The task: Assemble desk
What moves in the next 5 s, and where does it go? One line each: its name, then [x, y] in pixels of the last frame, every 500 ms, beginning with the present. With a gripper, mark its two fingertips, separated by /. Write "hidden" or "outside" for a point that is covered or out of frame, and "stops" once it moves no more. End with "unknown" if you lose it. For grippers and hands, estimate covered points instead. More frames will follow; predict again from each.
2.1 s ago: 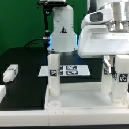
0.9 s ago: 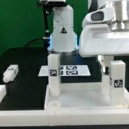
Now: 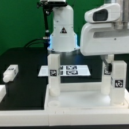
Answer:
white desk leg: [107, 74] [109, 73] [110, 74] [110, 74] [110, 74] [110, 74] [110, 74] [110, 74] [110, 74] [109, 74] [108, 74]
gripper: [111, 71]/outside [115, 70]/[127, 70] [117, 71]/[126, 73] [118, 71]/[124, 74] [120, 70]/[127, 75] [115, 70]/outside [105, 78]/outside [112, 77]/[125, 78] [112, 74]/[120, 77] [113, 75]/[118, 78] [111, 74]/[112, 78]

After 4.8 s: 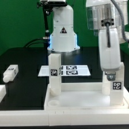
white desk leg: [117, 85] [117, 85] [117, 85] [121, 85] [122, 85] [122, 85] [122, 85] [122, 85] [121, 85] stops
gripper: [111, 74]/[111, 78] [111, 75]/outside [106, 77]/outside [113, 78]/[128, 80] [115, 79]/[115, 79] [114, 78]/[117, 78] [109, 73]/outside [107, 73]/outside [113, 73]/[127, 75] [116, 72]/[123, 76] [118, 73]/[119, 77]

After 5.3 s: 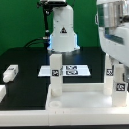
white desk leg: [120, 85] [120, 85] [120, 85] [120, 85] [117, 86] [118, 86] [113, 85] [111, 85] stops
white desk top: [89, 98] [89, 98] [89, 98] [89, 98] [86, 98] [86, 96] [82, 96] [81, 96] stops
white desk leg: [56, 75] [56, 75] [56, 75] [56, 75] [55, 74] [56, 72] stops
gripper: [117, 73]/[123, 79] [113, 73]/outside [108, 74]/outside [115, 74]/[127, 75] [115, 72]/[122, 76] [117, 73]/[120, 77] [121, 74]/[119, 78] [119, 60]/[117, 67] [117, 60]/[115, 67] [107, 63]/[119, 67] [105, 63]/[121, 67]

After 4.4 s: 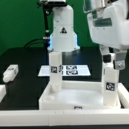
gripper: [108, 62]/[118, 67] [105, 63]/[121, 67] [66, 64]/[83, 66] [48, 63]/[69, 63] [24, 63]/[46, 60] [16, 62]/[38, 59] [2, 63]/[22, 61] [2, 65]/[21, 63] [1, 70]/[19, 70] outside/[17, 70] [1, 72]/[18, 71]

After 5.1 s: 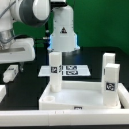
white desk leg: [11, 73] [15, 73] [19, 72] [19, 72] [25, 71] [30, 70] [26, 70] [29, 72] [30, 75] stops
gripper: [0, 73]/[18, 72] [4, 75]/[16, 73] [18, 74]/[25, 71] [19, 73]/[25, 70] [34, 68]/[36, 65] [37, 68]/[35, 65] [33, 67]/[29, 65] [37, 68]/[31, 66] [39, 70]/[26, 65] [31, 69]/[27, 61] [26, 69]/[30, 61]

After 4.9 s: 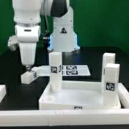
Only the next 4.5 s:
white desk leg: [111, 85] [111, 85] [112, 84] [112, 84] [113, 84] [114, 84] stops
white desk leg: [30, 75] [30, 75] [30, 75] [30, 75] [30, 75] [30, 75] [30, 75] [30, 75] [30, 75] [30, 72]
gripper: [28, 69]/[28, 61] [24, 70]/[37, 64] [22, 68]/[40, 65] [22, 69]/[39, 69] [22, 70]/[38, 70] [25, 69]/[40, 69] [18, 72]/[33, 72] [21, 73]/[35, 75] [21, 75]/[35, 77] [24, 74]/[31, 75]

